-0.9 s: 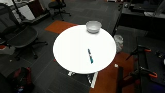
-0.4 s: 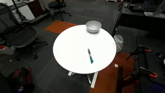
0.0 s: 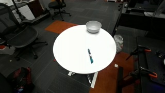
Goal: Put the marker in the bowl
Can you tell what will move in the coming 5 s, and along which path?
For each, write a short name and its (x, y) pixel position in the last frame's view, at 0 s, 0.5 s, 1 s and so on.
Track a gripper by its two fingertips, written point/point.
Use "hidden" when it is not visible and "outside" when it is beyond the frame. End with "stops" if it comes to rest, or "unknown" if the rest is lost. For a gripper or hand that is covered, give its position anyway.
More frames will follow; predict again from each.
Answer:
gripper: (129, 4)/(127, 13) (124, 15)/(118, 22) (116, 26)/(107, 31) (109, 35)/(100, 39) (104, 43)/(94, 47) (100, 47)/(91, 52) (99, 50)/(89, 55) (96, 51)/(87, 55) (95, 50)/(85, 54) (94, 51)/(85, 54) (92, 53)/(88, 54)

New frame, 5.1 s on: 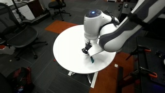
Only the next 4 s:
teal marker: (91, 56) (91, 55) (89, 46) (89, 33) (91, 22) (94, 19) (94, 21) (94, 24) (93, 27)
gripper: (91, 53)/(88, 54) (90, 53)/(88, 53) (88, 43)/(86, 44) (88, 30)/(86, 31) (90, 19)/(88, 19) (93, 16)/(92, 17) (93, 19)/(92, 20) (94, 20)/(91, 22) (95, 17)/(88, 19)

